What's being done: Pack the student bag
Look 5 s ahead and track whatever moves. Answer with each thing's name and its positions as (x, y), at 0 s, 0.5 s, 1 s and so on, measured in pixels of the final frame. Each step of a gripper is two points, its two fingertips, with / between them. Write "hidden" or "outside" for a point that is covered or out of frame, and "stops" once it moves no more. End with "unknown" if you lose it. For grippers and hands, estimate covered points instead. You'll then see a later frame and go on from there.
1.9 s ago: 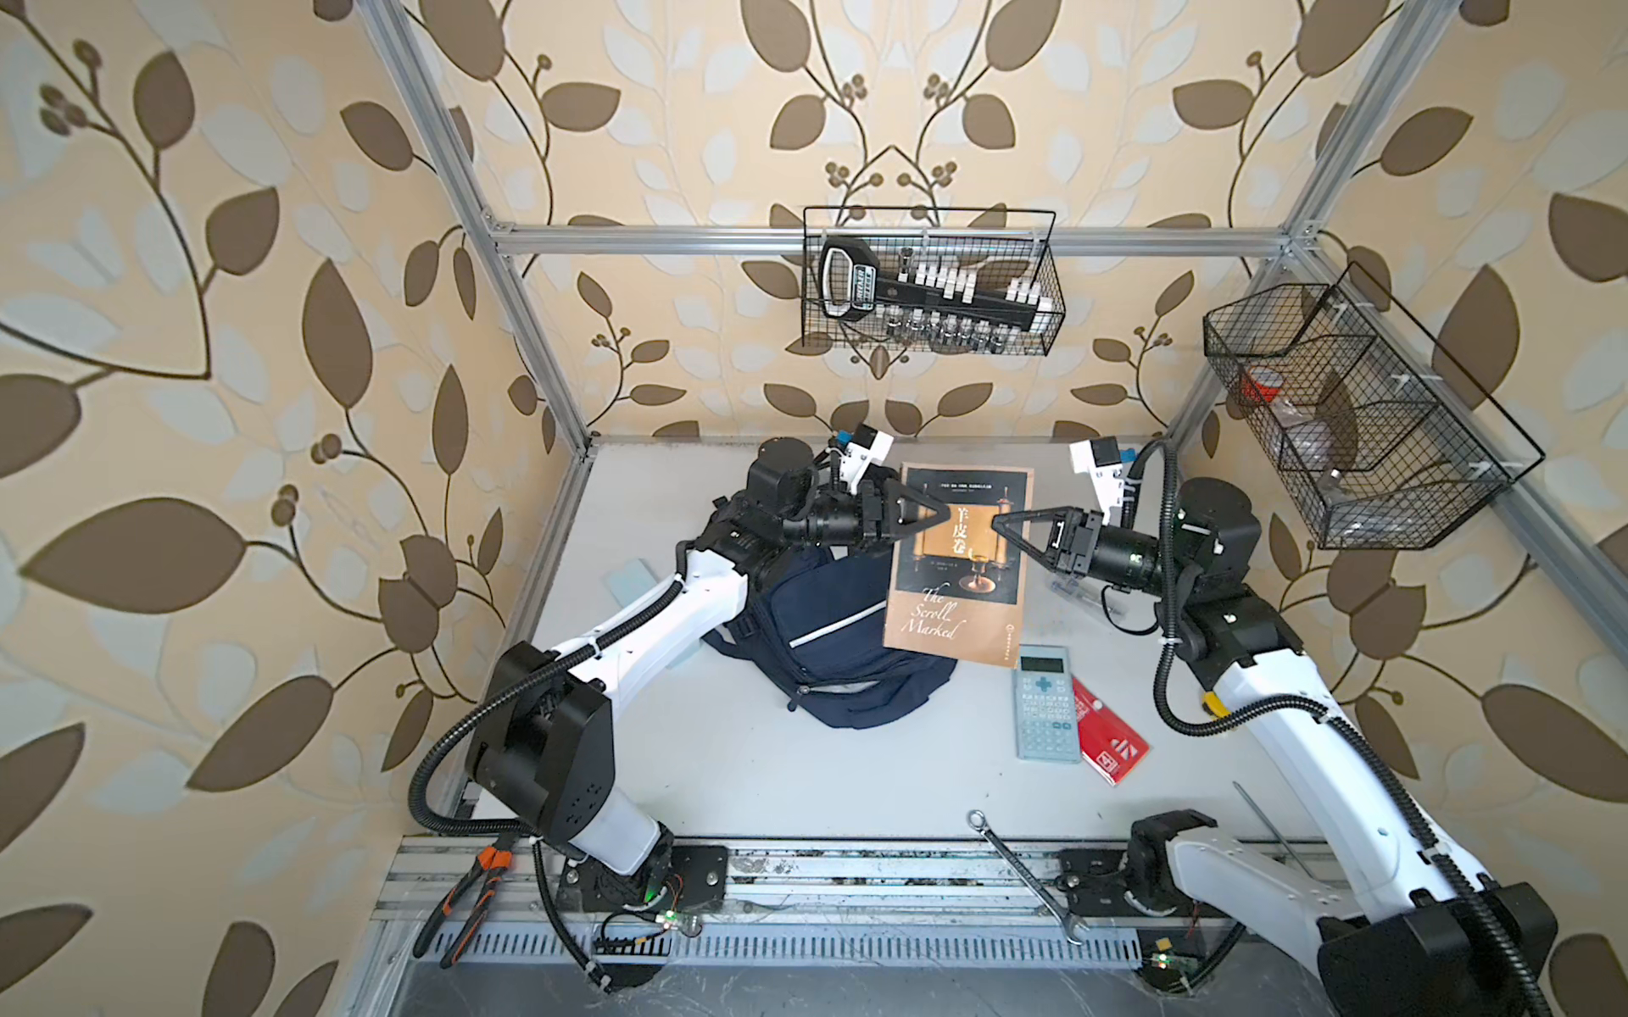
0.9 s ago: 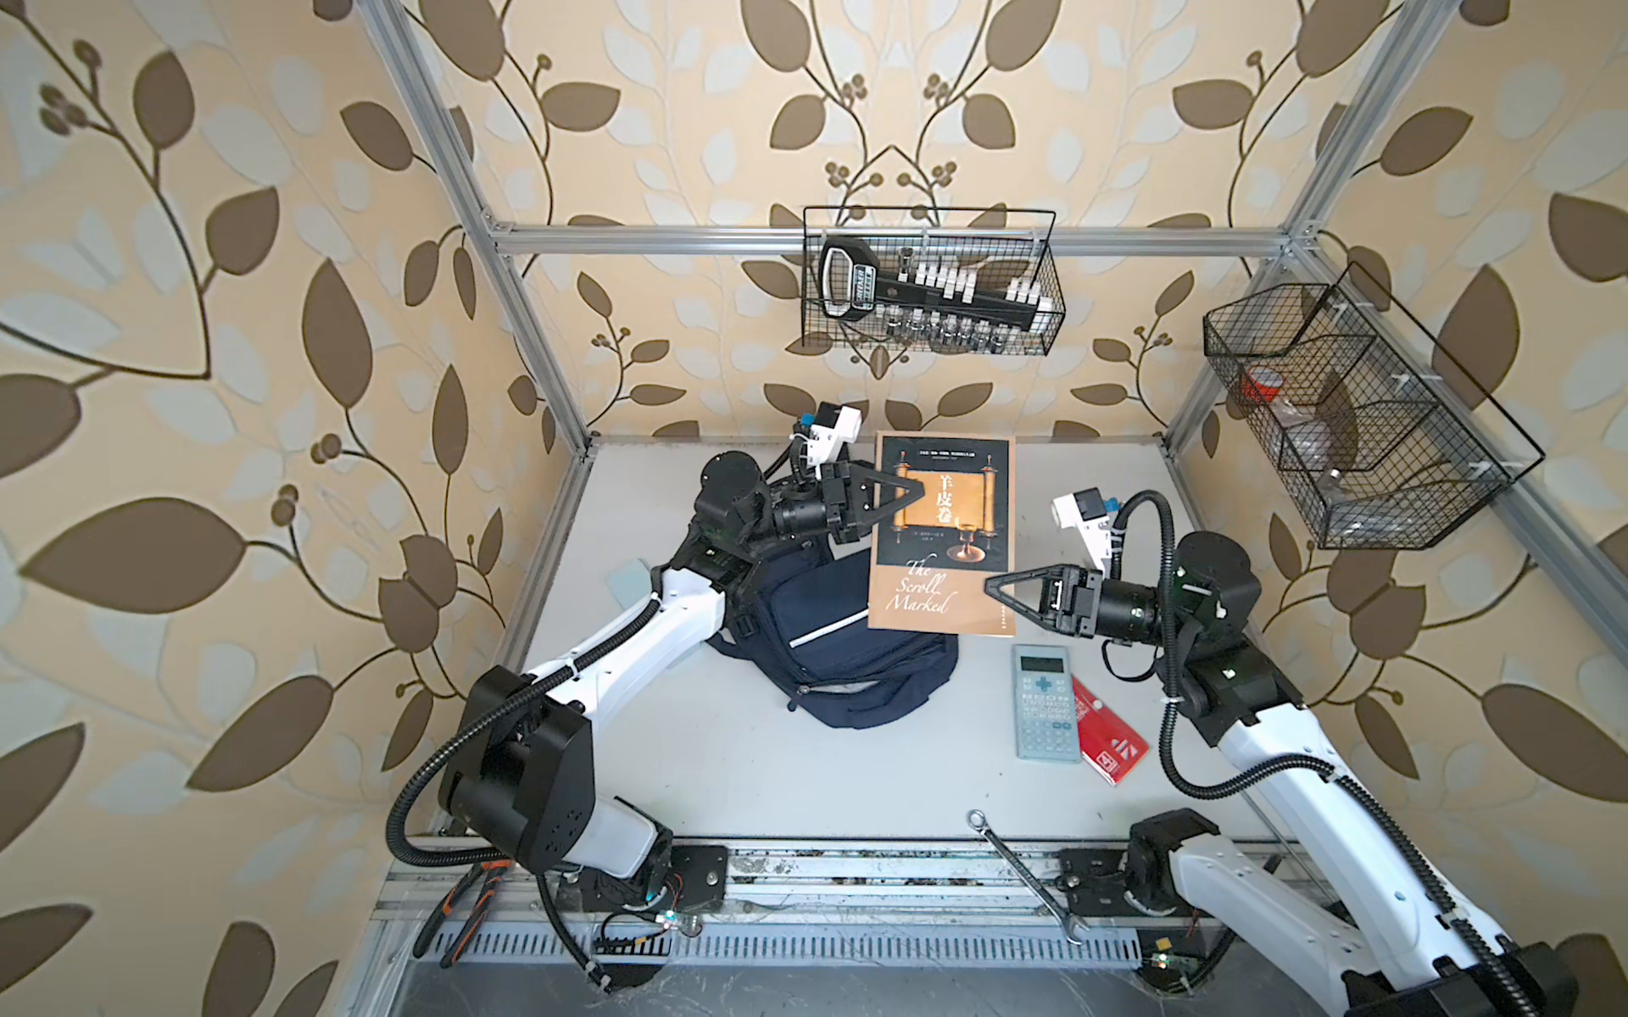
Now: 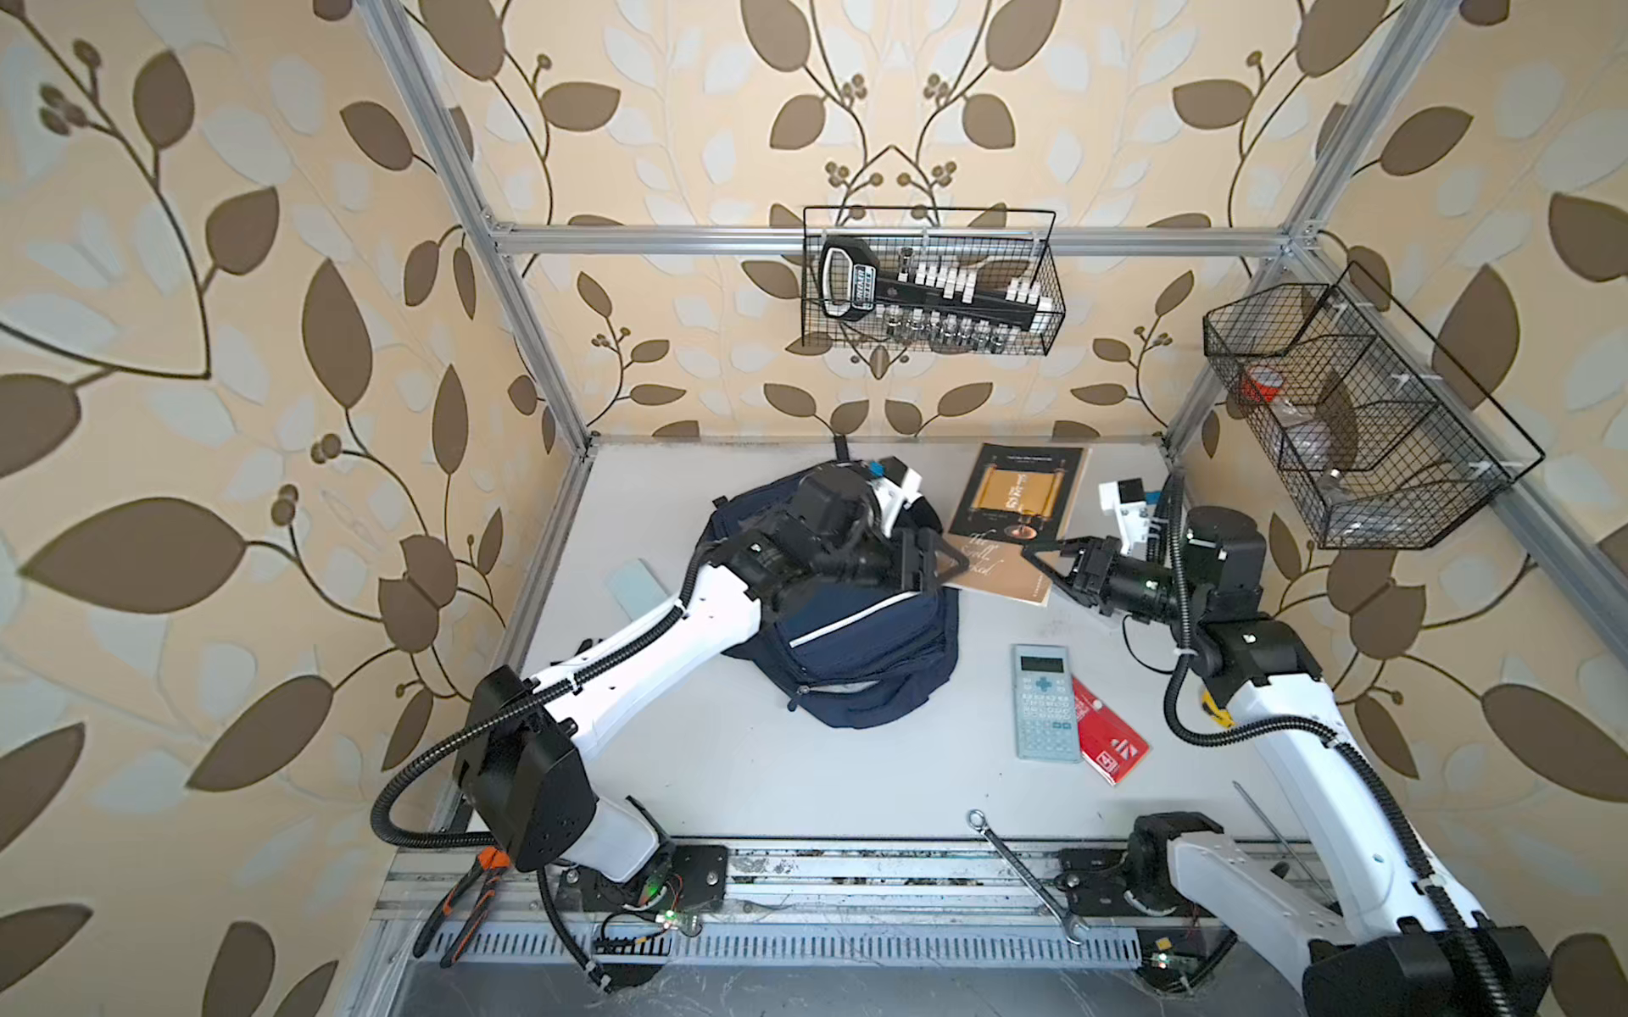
orange and black book: (1010, 521) (1071, 564) (1074, 574) (1074, 578) (1041, 592) (958, 620) hidden hidden hidden hidden hidden
navy blue backpack: (832, 590) (832, 590) (832, 590) (832, 590) (833, 592) (846, 602) (880, 618) (889, 626) (878, 624) (861, 612) (857, 610)
robot's left gripper: (928, 565)/(966, 565) (891, 658)/(937, 692) (907, 639)/(932, 659) (913, 643)/(937, 664) (927, 607)/(929, 608) (920, 566)/(923, 567) (945, 578)/(948, 579) (952, 580)/(954, 581) (925, 579)/(959, 586) (803, 650)/(849, 637) (808, 710)/(840, 688)
robot's right gripper: (1025, 551)/(1027, 554) (1077, 585)/(1080, 591) (1077, 595)/(1081, 600) (1077, 601)/(1081, 606) (1065, 604)/(1069, 608) (973, 648)/(976, 653) (925, 621)/(929, 625) (880, 608)/(894, 618) (951, 634)/(973, 645) (907, 732)/(928, 730) (877, 747)/(902, 743)

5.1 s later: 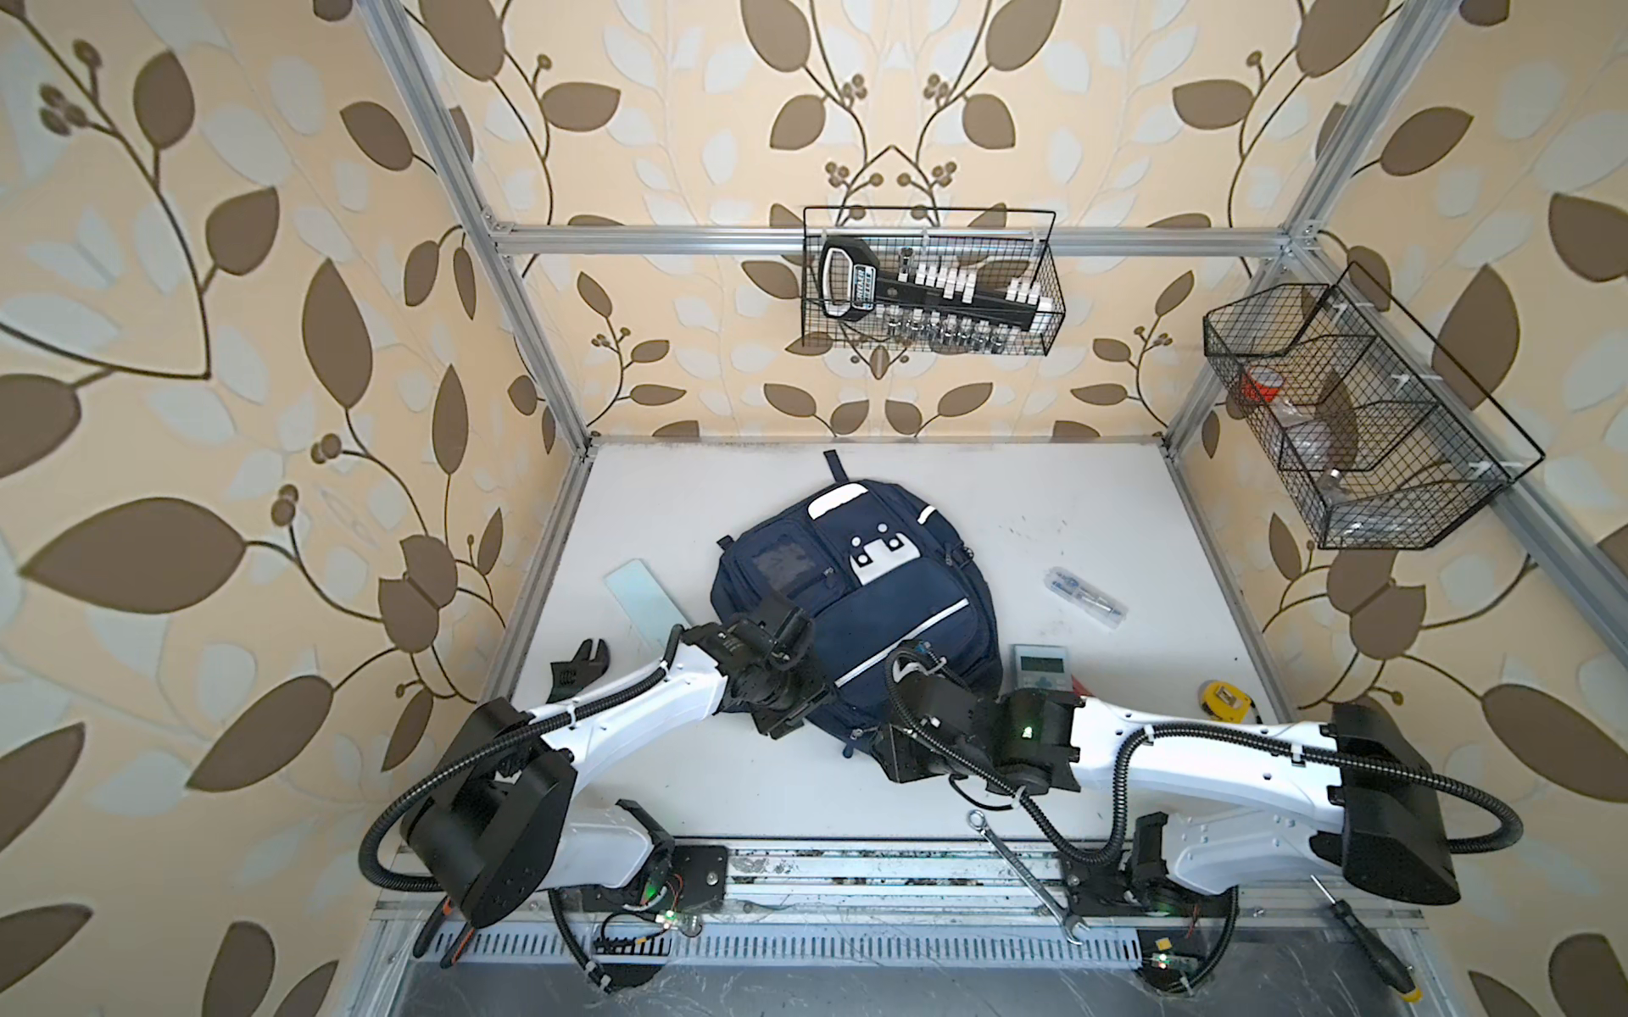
navy blue backpack: (857, 610) (857, 610) (862, 595) (866, 586) (867, 584) (869, 581) (870, 580) (870, 578) (869, 570) stops
robot's left gripper: (805, 721)/(835, 698) (816, 725)/(836, 707) (848, 688)/(849, 687) (853, 678)/(854, 677) (855, 673)/(857, 672) (858, 670)/(860, 669) (862, 667)/(863, 666) (858, 663)/(859, 662) (829, 652)/(830, 651) (780, 602)/(781, 601) (785, 614)/(821, 580)
robot's right gripper: (871, 748)/(897, 744) (855, 759)/(872, 755) (840, 716)/(862, 714) (871, 715)/(894, 713) (879, 697)/(893, 695) (882, 698)/(892, 697) (892, 695)/(897, 694) (888, 694)/(893, 693) (905, 695)/(908, 695) (923, 667)/(926, 667) (903, 657)/(905, 656)

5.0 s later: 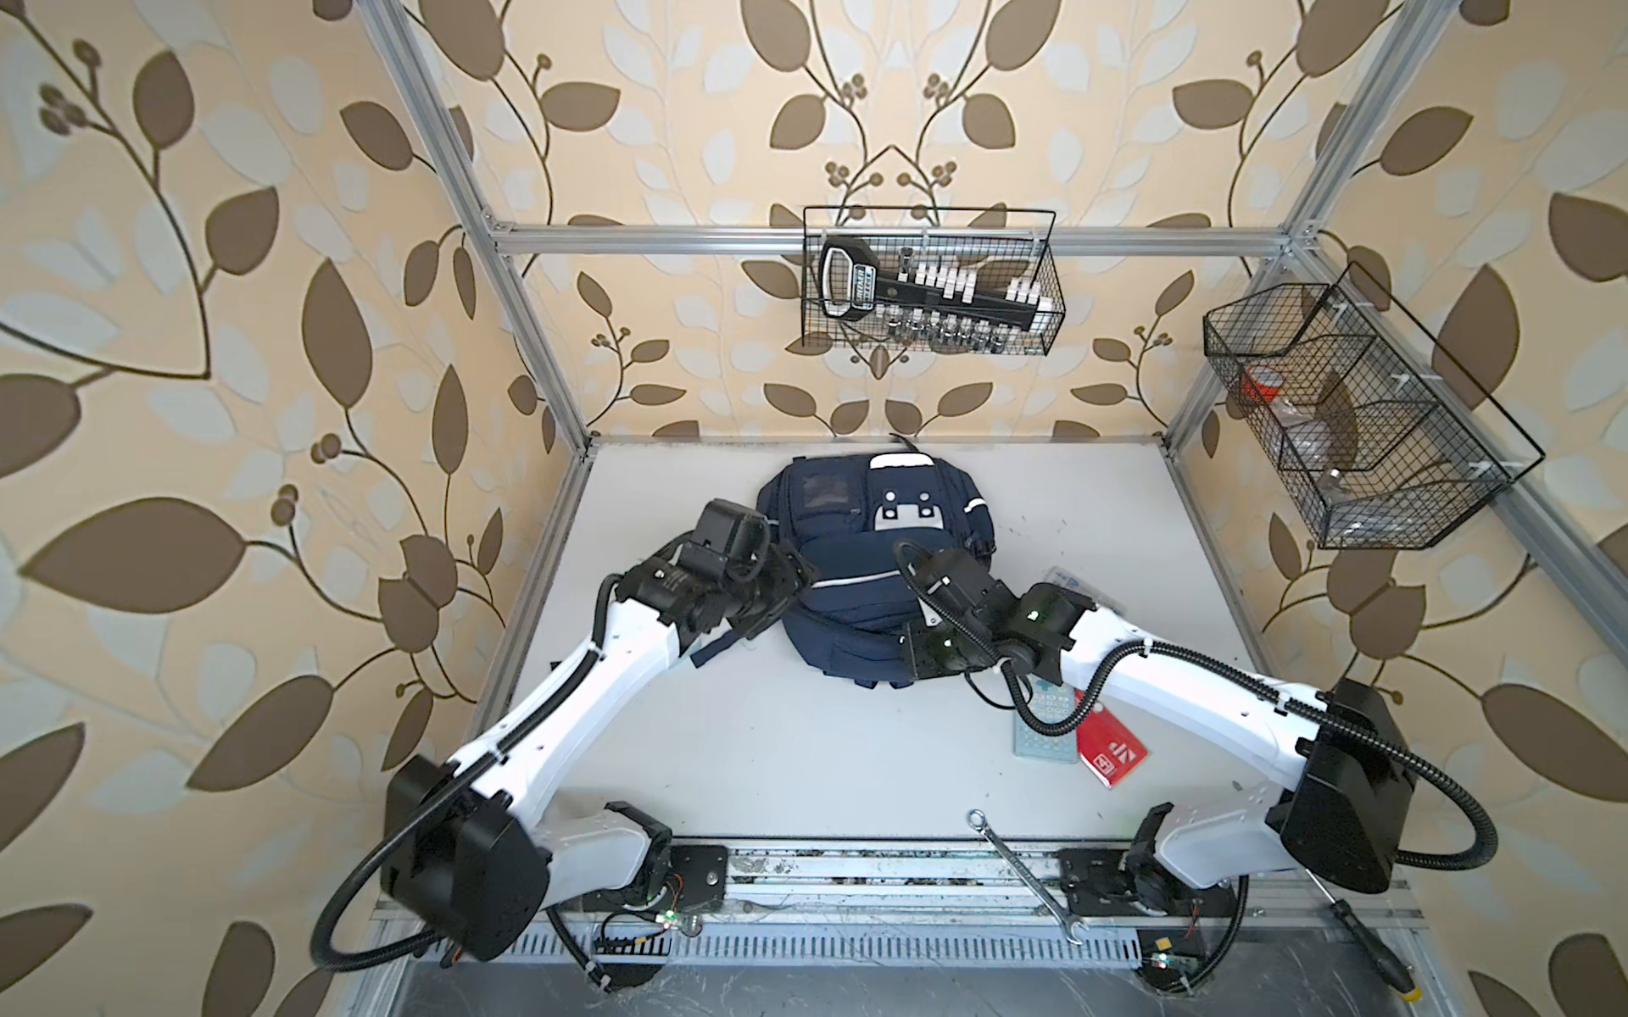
robot's left gripper: (778, 607)/(814, 574) (825, 657)/(852, 627) (841, 642)/(842, 641) (806, 612)/(807, 611) (799, 614)/(800, 613) (787, 640)/(815, 614) (810, 635)/(842, 611) (823, 632)/(858, 606) (830, 627)/(862, 586) (847, 616)/(861, 592) (854, 574)/(855, 572)
robot's right gripper: (904, 656)/(906, 656) (884, 670)/(886, 669) (896, 673)/(898, 673) (956, 631)/(959, 631) (971, 623)/(973, 623) (965, 609)/(998, 611) (911, 605)/(938, 609) (915, 609)/(917, 610) (899, 559)/(900, 562) (911, 577)/(913, 579) (920, 581)/(931, 591)

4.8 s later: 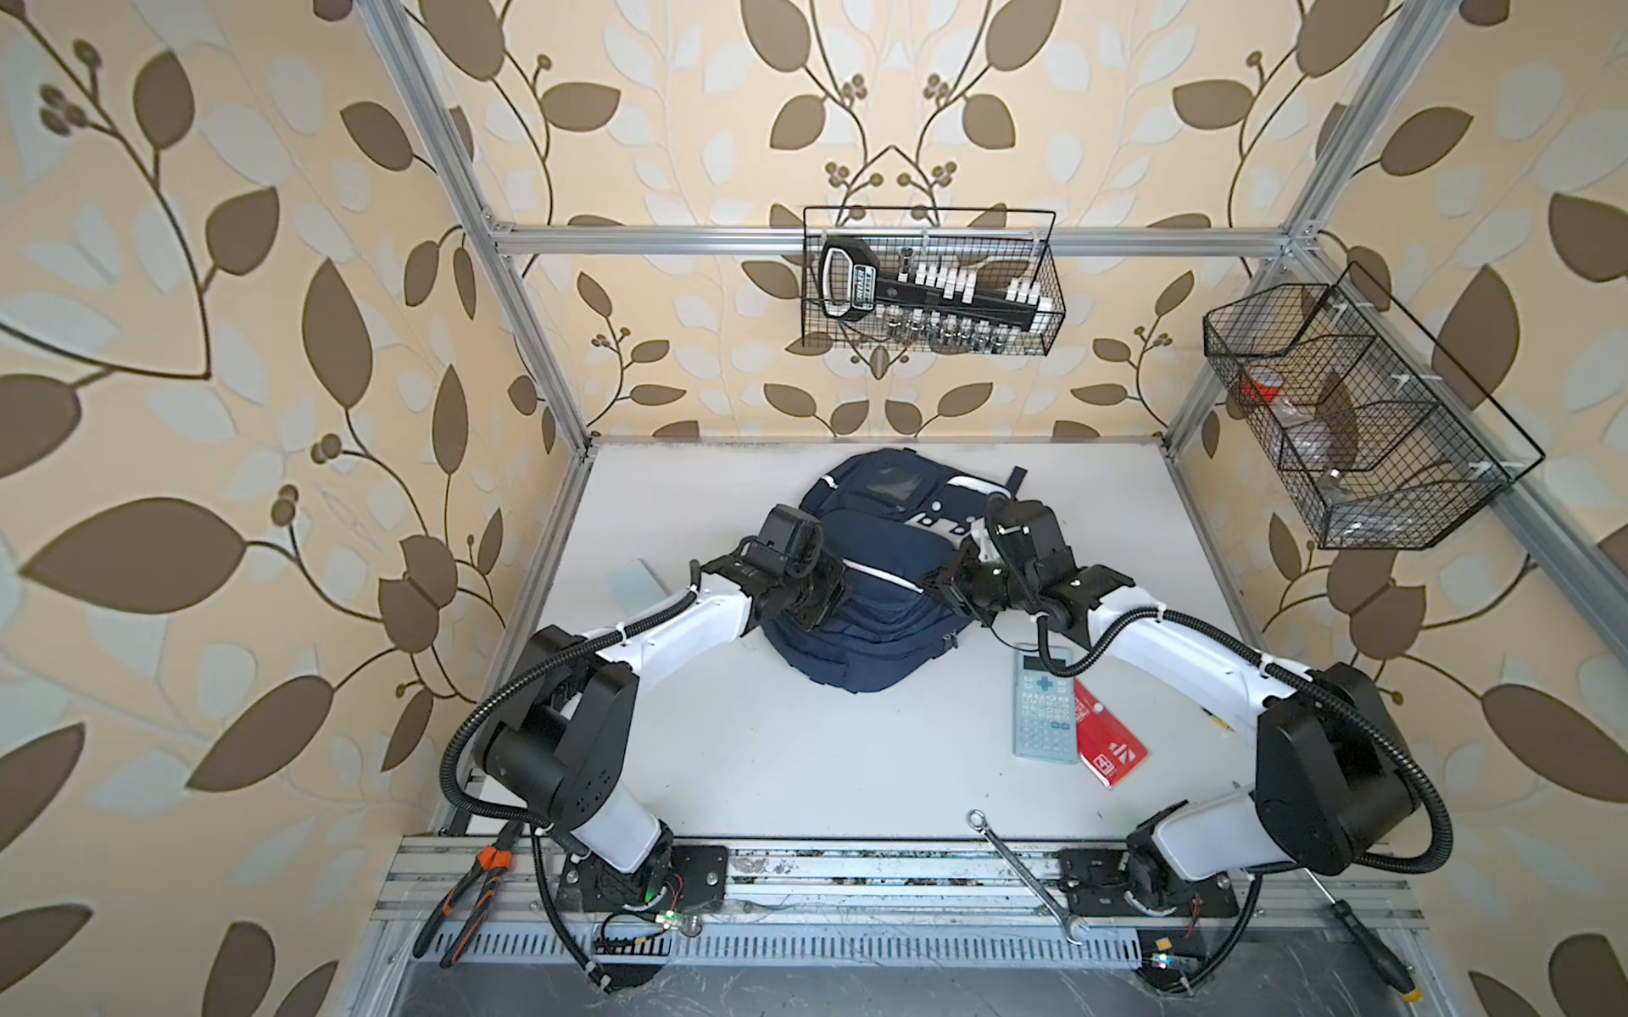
navy blue backpack: (880, 567) (883, 562) (883, 562) (883, 562) (880, 558) (878, 554) (878, 552) (878, 552) (878, 556) (872, 554) (842, 559)
robot's left gripper: (853, 589)/(854, 587) (845, 555)/(846, 553) (846, 556)/(848, 554) (846, 553)/(848, 551) (842, 547)/(843, 545) (842, 536)/(844, 534) (842, 537)/(844, 535) (842, 538)/(844, 536) (845, 548)/(847, 546) (826, 550)/(827, 548) (751, 596)/(770, 556)
robot's right gripper: (917, 583)/(919, 585) (970, 576)/(1007, 581) (958, 602)/(984, 600) (962, 602)/(974, 600) (952, 599)/(975, 594) (943, 593)/(962, 587) (949, 593)/(951, 592) (951, 584)/(953, 583) (912, 633)/(913, 633) (875, 597)/(876, 597) (926, 592)/(927, 592)

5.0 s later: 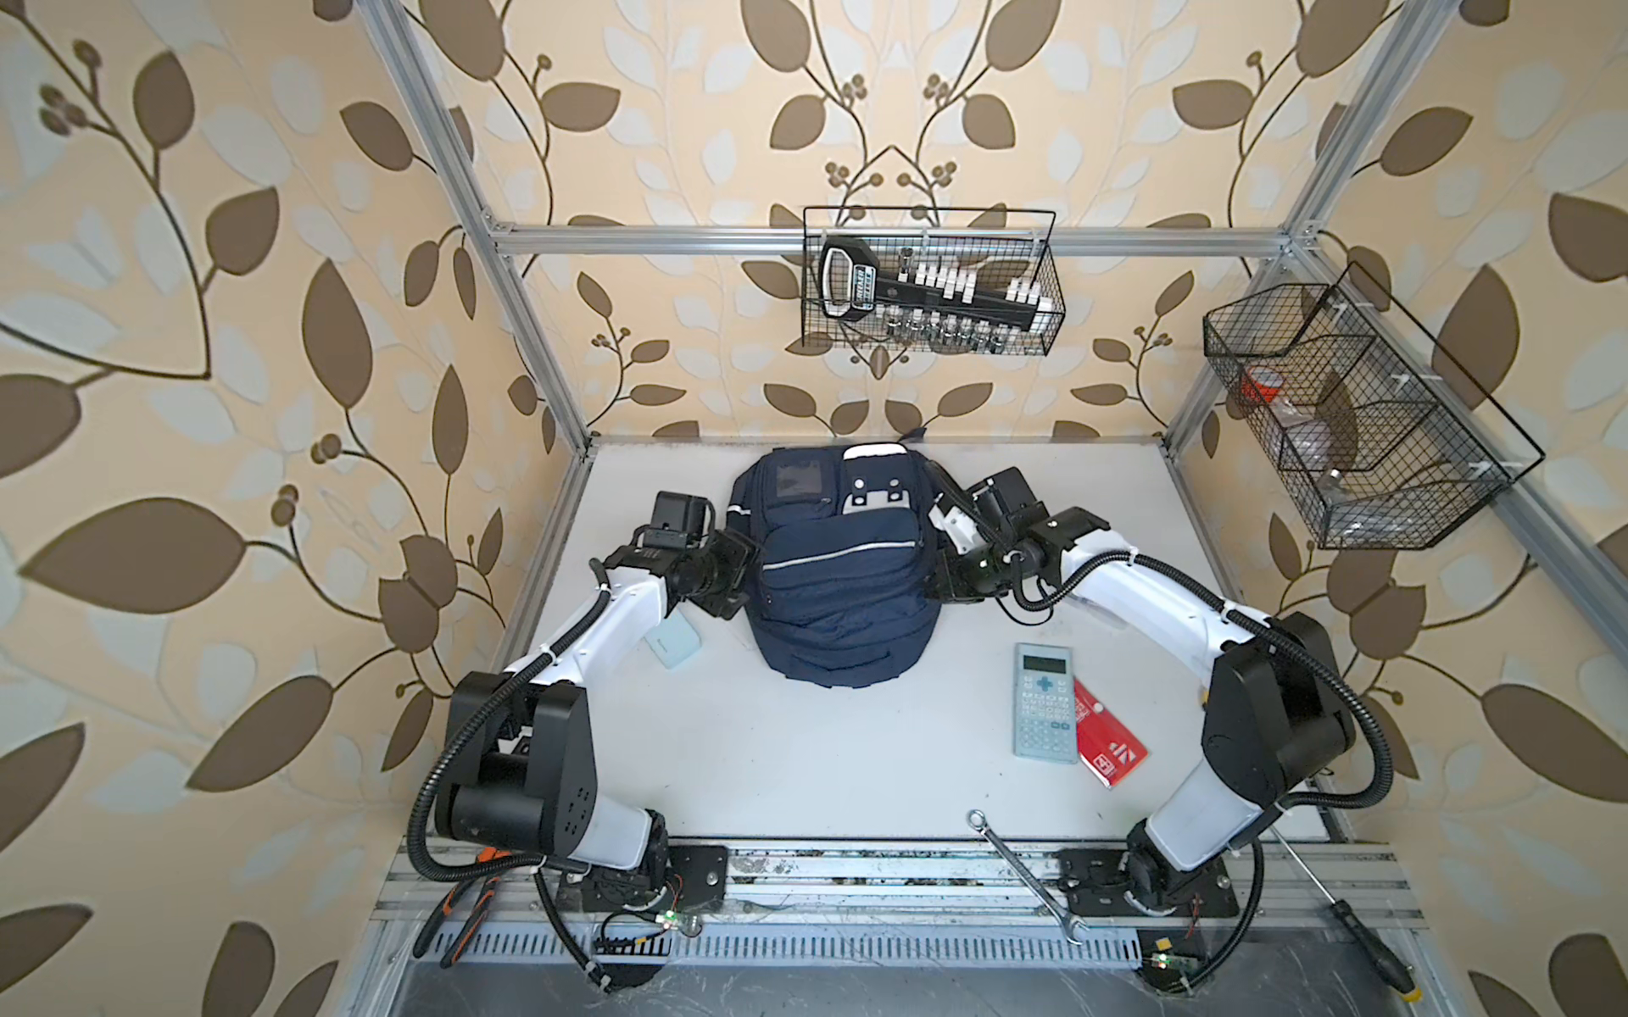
navy blue backpack: (842, 559) (842, 562) (849, 555) (852, 554) (855, 559) (855, 559) (867, 552) (878, 557) (880, 562) stops
robot's left gripper: (751, 596)/(770, 556) (777, 629)/(793, 590) (782, 607)/(795, 571) (786, 554)/(802, 517) (788, 591)/(804, 551) (788, 597)/(801, 563) (804, 555)/(804, 553) (817, 540)/(818, 538) (812, 563)/(813, 561) (815, 560)/(816, 557) (668, 586)/(708, 546)
robot's right gripper: (926, 592)/(927, 592) (920, 598)/(922, 598) (916, 595)/(917, 595) (916, 597)/(917, 597) (920, 607)/(921, 607) (919, 602)/(921, 602) (919, 606)/(920, 605) (848, 614)/(850, 614) (807, 605)/(808, 605) (862, 624)/(899, 617) (923, 631)/(981, 625)

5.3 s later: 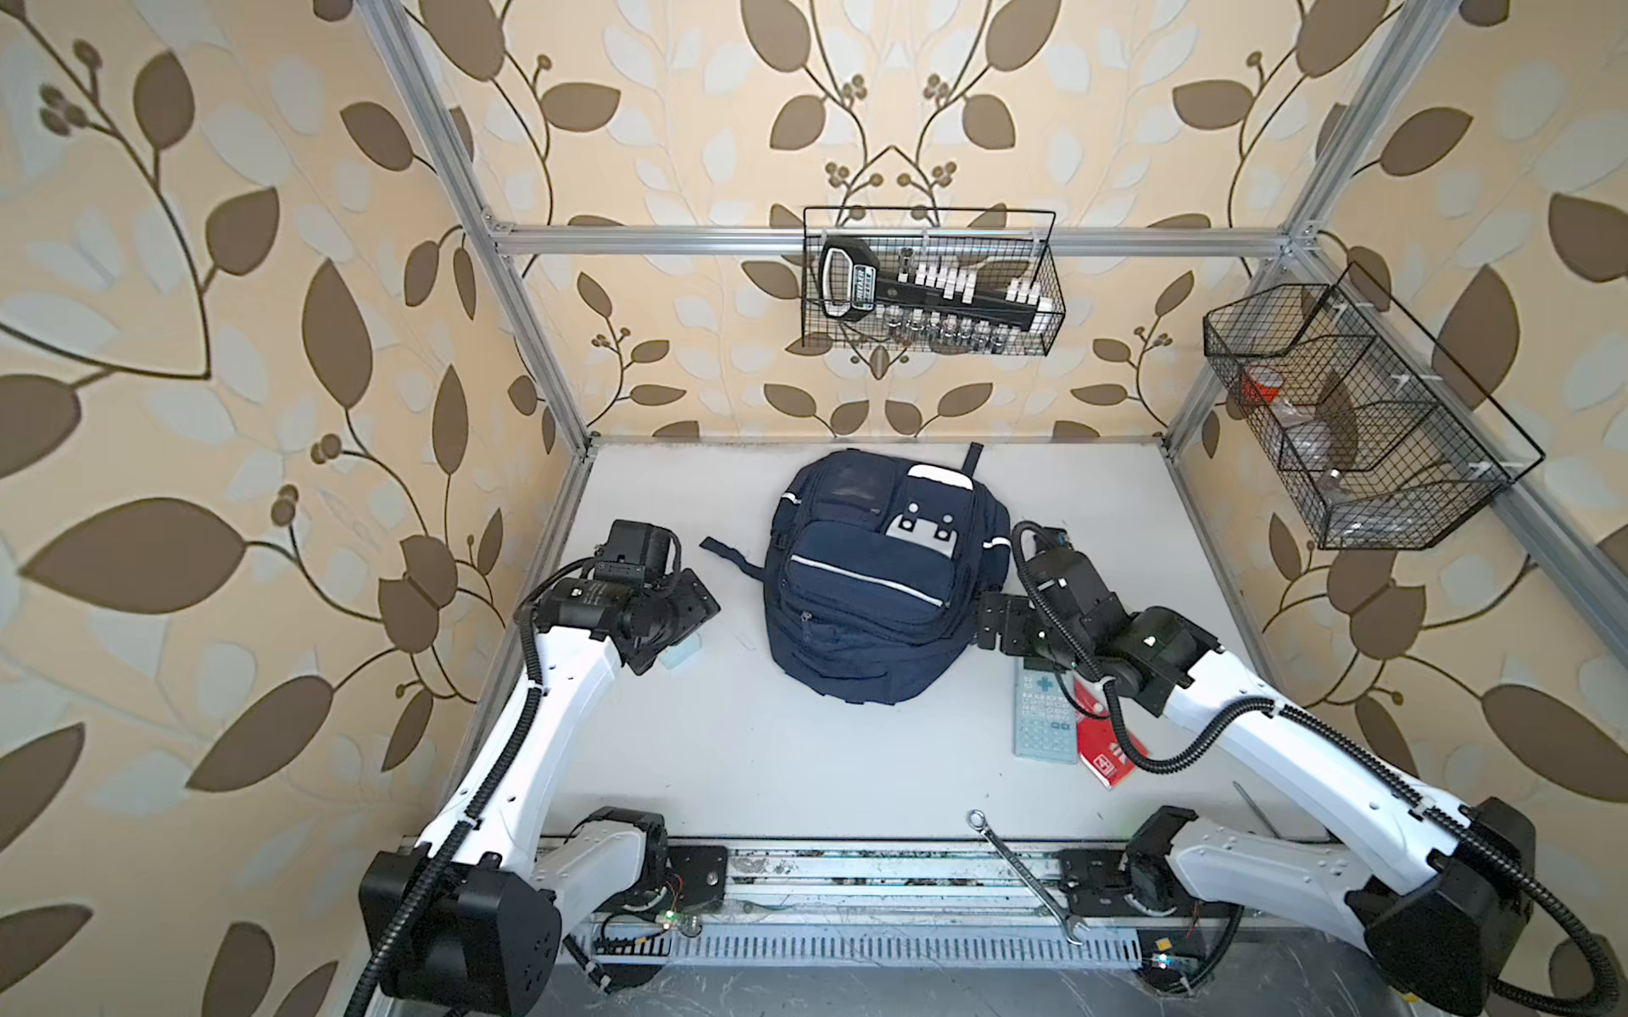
light blue calculator: (1046, 702) (1046, 702) (1039, 699) (1042, 675) (1051, 646) (1047, 648) (1045, 648) (1036, 649) (991, 624) (944, 584) (928, 564)
robot's left gripper: (661, 643)/(708, 605) (753, 622)/(798, 596) (761, 598)/(804, 577) (793, 589)/(843, 584) (860, 606)/(897, 637) (870, 600)/(898, 631) (892, 596)/(924, 633) (925, 590)/(927, 591) (937, 536)/(939, 537) (922, 531)/(924, 532) (923, 542)/(925, 542)
robot's right gripper: (977, 613)/(1042, 620) (1022, 695)/(1090, 717) (1000, 725)/(1061, 739) (1005, 714)/(1061, 728) (1001, 657)/(1058, 672) (1003, 662)/(1059, 677) (1001, 663)/(1058, 678) (998, 665)/(1054, 680) (951, 656)/(1006, 660) (909, 581)/(958, 586) (898, 587)/(951, 597)

